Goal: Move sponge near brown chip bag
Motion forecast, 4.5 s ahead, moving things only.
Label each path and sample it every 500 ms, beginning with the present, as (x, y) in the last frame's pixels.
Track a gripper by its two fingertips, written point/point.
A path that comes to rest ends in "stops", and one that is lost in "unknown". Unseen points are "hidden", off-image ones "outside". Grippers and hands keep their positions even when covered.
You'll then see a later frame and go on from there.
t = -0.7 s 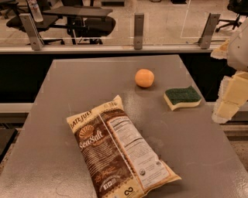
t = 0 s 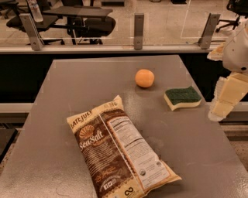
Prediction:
green and yellow sponge: (183, 98) (183, 98) (183, 98) (183, 98) (182, 99) (180, 102) (174, 108) (167, 113) (163, 120) (160, 128)
robot gripper: (208, 58)/(213, 118) (198, 64)/(203, 118) (188, 71)/(194, 118) (183, 74)/(190, 117) (182, 83)/(188, 112) (179, 92)/(184, 109) (172, 96)/(179, 115) (165, 100)/(173, 121) (161, 106)/(170, 128) (157, 101)/(176, 140)

